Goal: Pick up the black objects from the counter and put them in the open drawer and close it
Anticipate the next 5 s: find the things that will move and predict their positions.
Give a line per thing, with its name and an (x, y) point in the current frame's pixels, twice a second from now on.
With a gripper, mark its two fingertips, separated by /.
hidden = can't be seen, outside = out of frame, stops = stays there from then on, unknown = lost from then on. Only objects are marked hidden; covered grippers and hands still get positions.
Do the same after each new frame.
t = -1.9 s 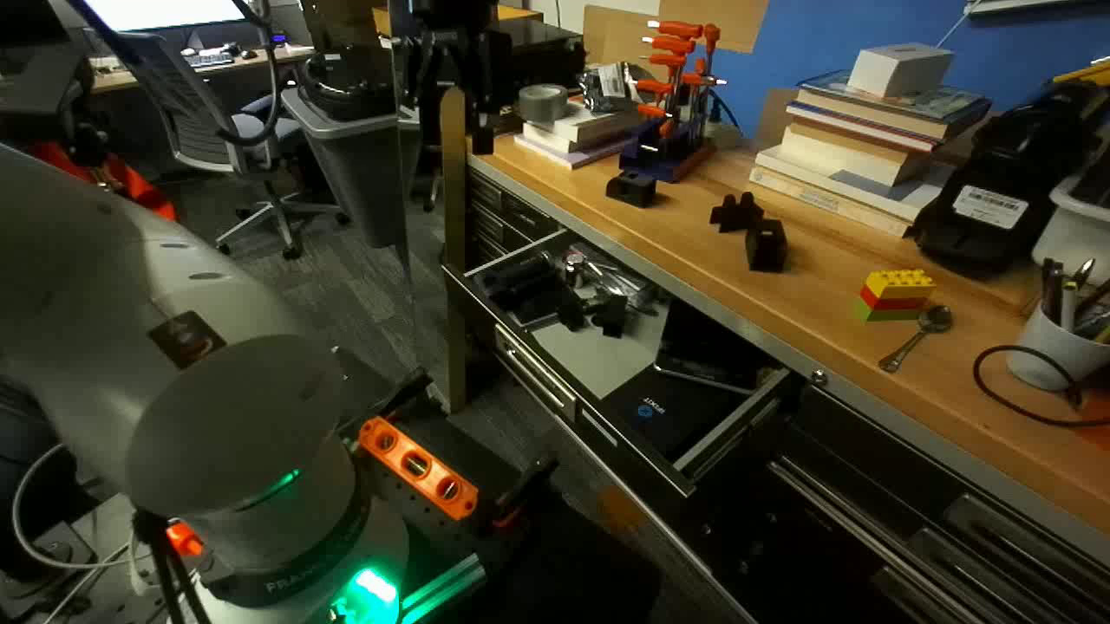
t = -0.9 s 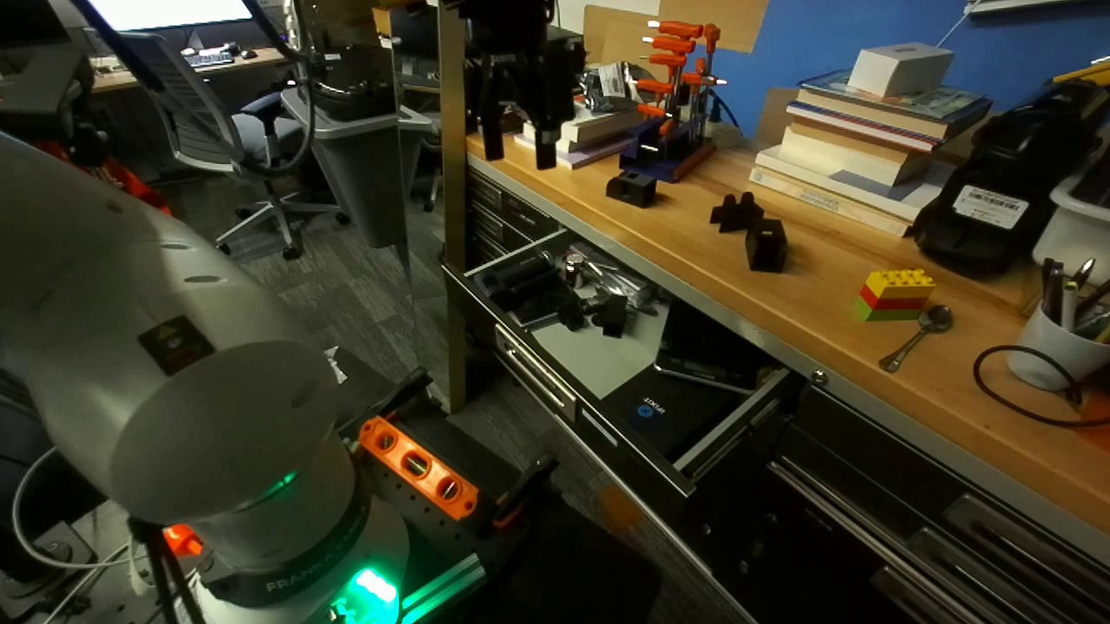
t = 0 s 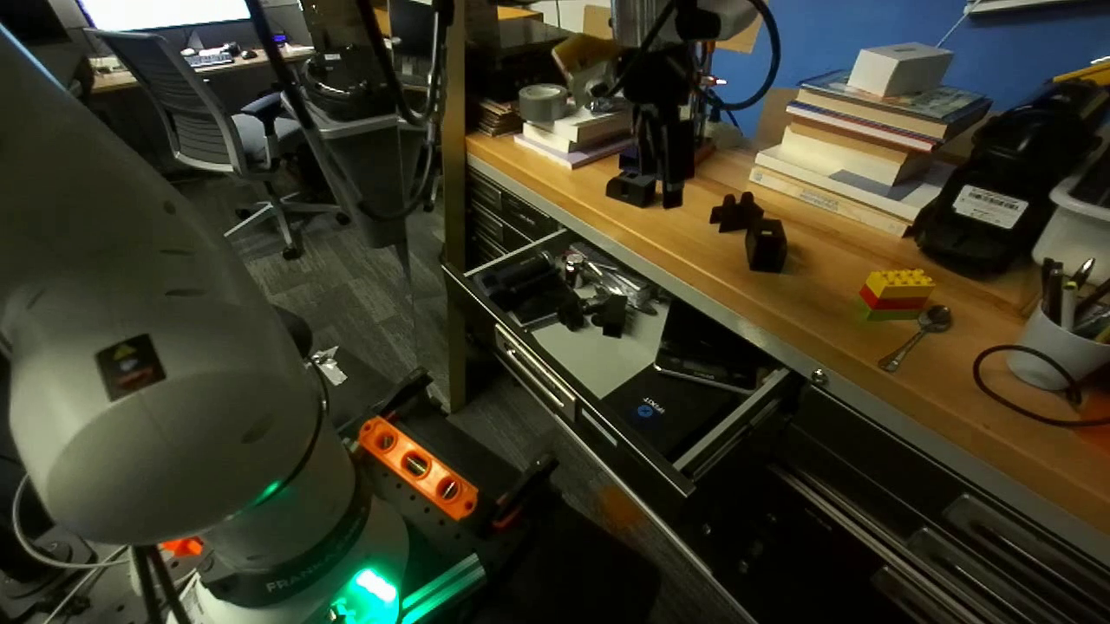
gripper: (674, 205)/(652, 175) (705, 207)/(693, 174) (740, 234)/(732, 199) (763, 242)/(759, 206) (765, 233)/(762, 198) (774, 235)/(771, 200) (779, 236)/(776, 201) (782, 229)/(775, 195) (786, 229)/(774, 195) (786, 244)/(768, 212) (781, 253)/(765, 231)

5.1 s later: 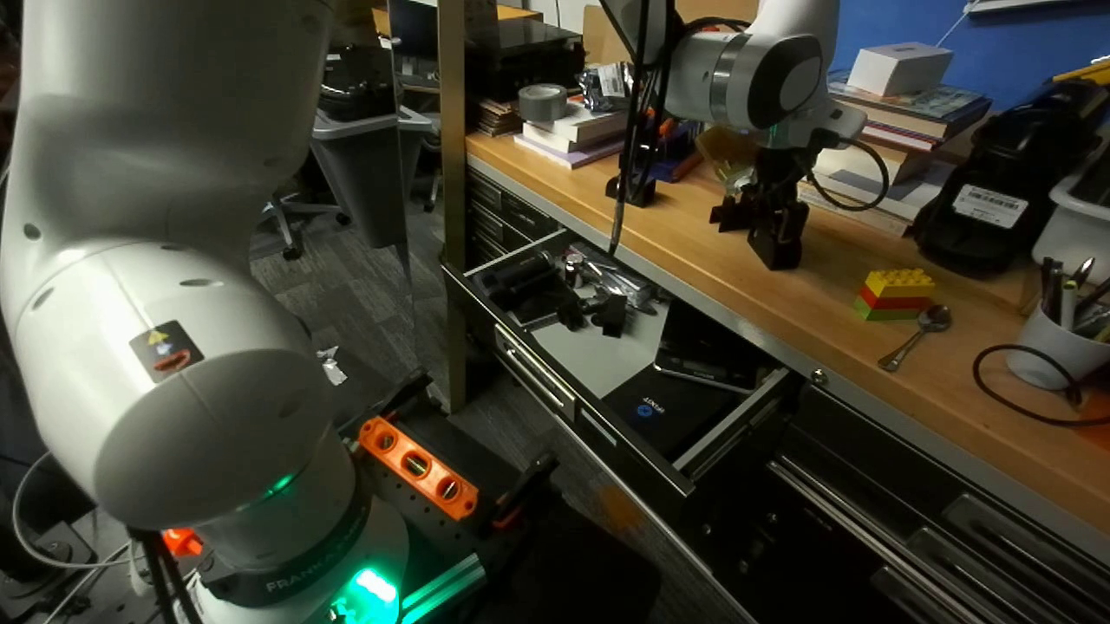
black wedge-shaped block: (774, 244) (752, 245) (689, 253) (630, 289) (606, 314) (582, 327) (575, 340) (582, 359) (586, 369) stops
gripper: (780, 252)/(765, 233) (758, 257)/(747, 247) (695, 269)/(681, 260) (636, 305)/(623, 295) (619, 326)/(606, 317) (590, 338)/(579, 328) (578, 348)/(567, 337) (589, 361)/(570, 339) (616, 344)/(586, 316) (666, 256)/(629, 236) (716, 201)/(677, 185)

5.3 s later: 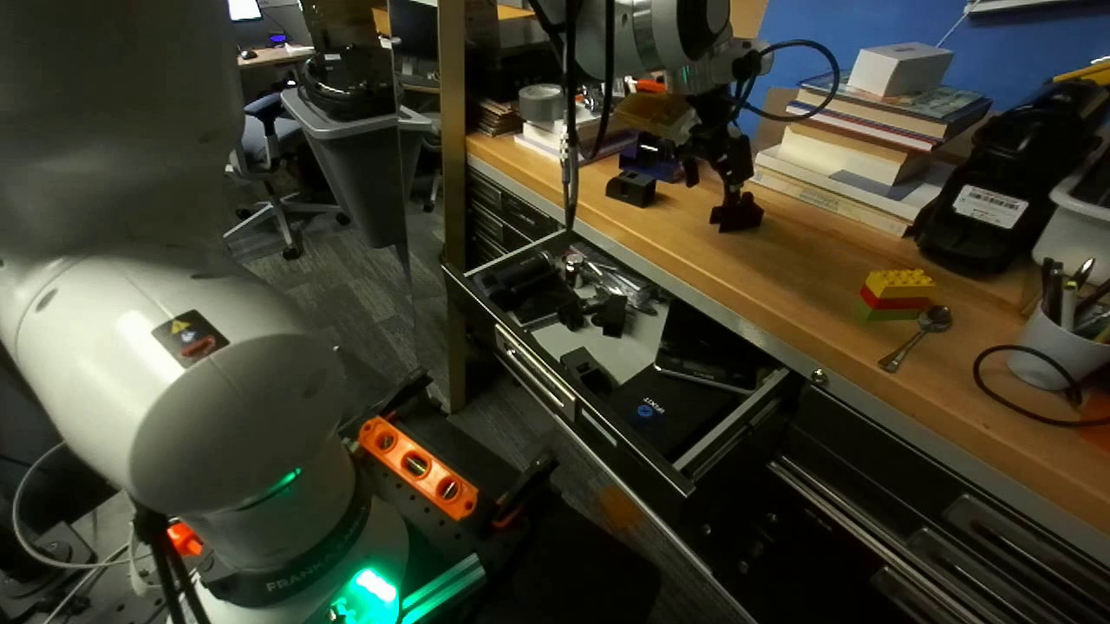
black ridged bracket: (735, 213) (735, 213) (735, 213) (737, 213) (715, 210) (677, 222) (636, 254) (597, 299) (583, 315) (581, 330) (576, 337)
gripper: (733, 202)/(695, 186) (743, 213)/(711, 194) (749, 223)/(720, 202) (748, 229)/(733, 218) (727, 225)/(713, 217) (692, 232)/(675, 224) (645, 269)/(628, 259) (612, 308)/(599, 297) (601, 330)/(593, 316) (587, 346)/(582, 332) (578, 349)/(573, 334)

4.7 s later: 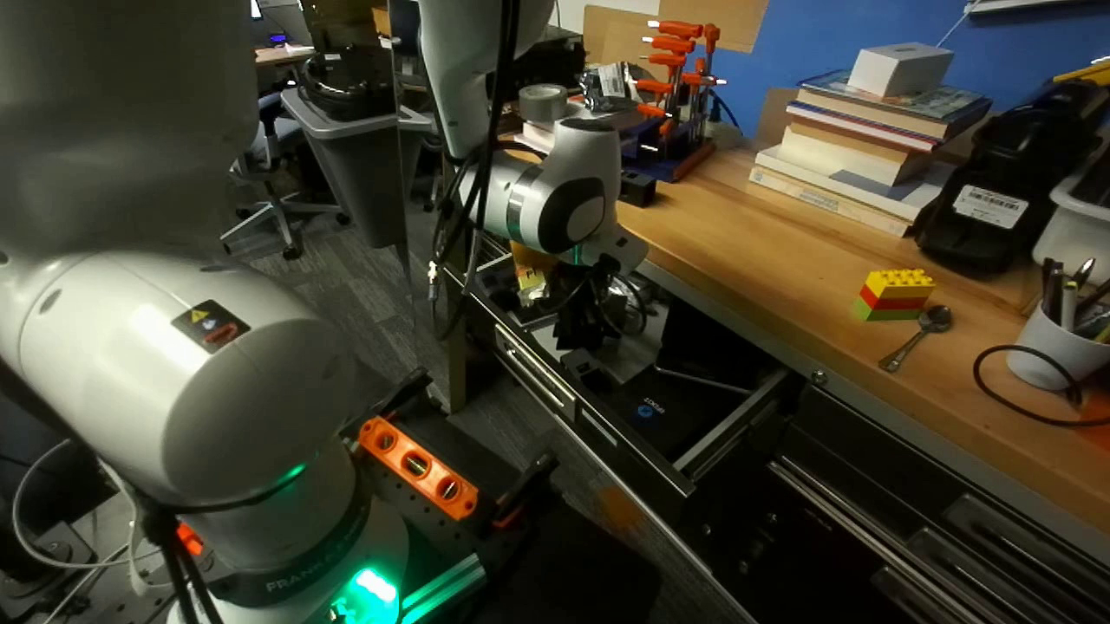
gripper: (582, 348)/(577, 334) (579, 350)/(571, 327) (603, 336)/(587, 304) (647, 271)/(618, 246) (652, 206)/(612, 184) (635, 185)/(593, 163) (643, 195)/(602, 180) (643, 182)/(603, 169) (656, 180)/(615, 170) (670, 180)/(628, 174) (685, 178)/(645, 179)

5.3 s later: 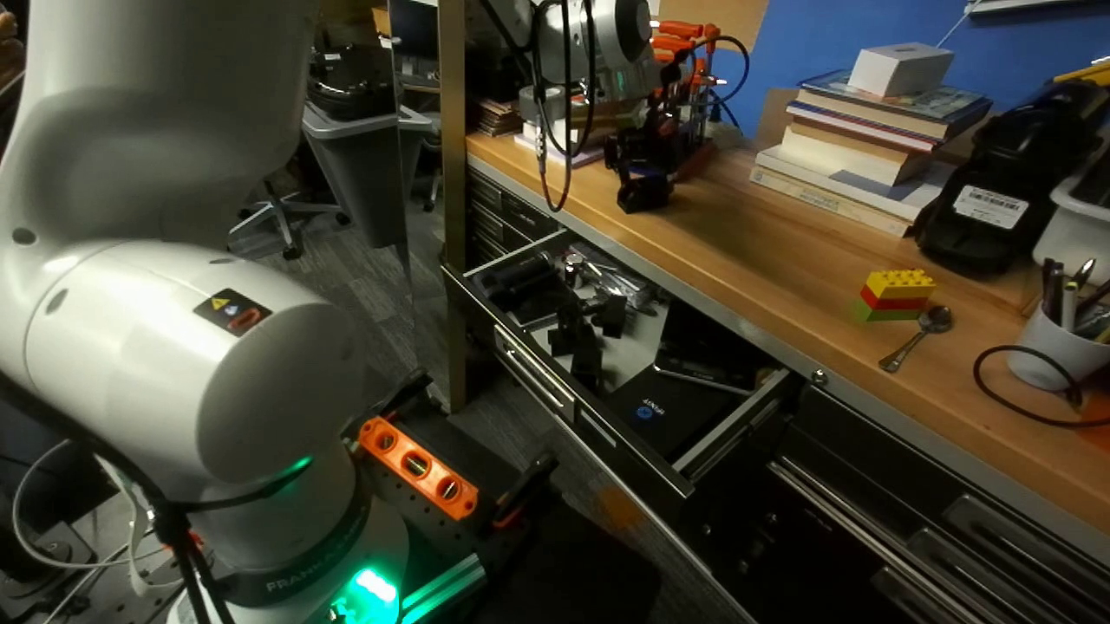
black rectangular block: (643, 194) (643, 196) (642, 194) (645, 204) (635, 235) (623, 268) (604, 301) (592, 325) (605, 327) (620, 328) (627, 337)
gripper: (669, 192)/(630, 190) (656, 210)/(623, 203) (647, 209)/(627, 203) (650, 217)/(630, 210) (647, 247)/(624, 238) (636, 284)/(610, 271) (610, 324)/(585, 308) (609, 340)/(585, 324) (619, 339)/(594, 326) (639, 336)/(614, 324) (642, 350)/(616, 338)

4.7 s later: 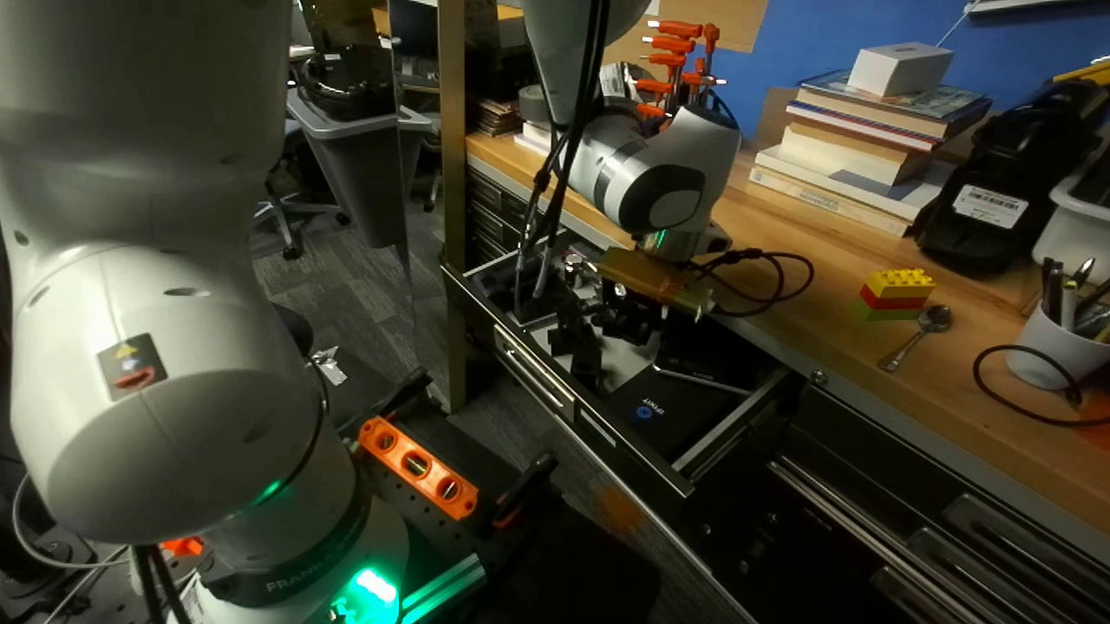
black metal drawer: (617, 352) (617, 352) (617, 352) (617, 352) (617, 352) (617, 352) (617, 352) (617, 352) (617, 352) (627, 347) (663, 324)
gripper: (643, 341)/(617, 329) (642, 356)/(616, 344) (652, 357)/(604, 335) (631, 329)/(581, 306) (617, 326)/(572, 298) (599, 362)/(571, 326) (586, 404)/(583, 361) (587, 425)/(608, 385) (593, 440)/(632, 406) (608, 432)/(652, 399) (645, 398)/(680, 362)

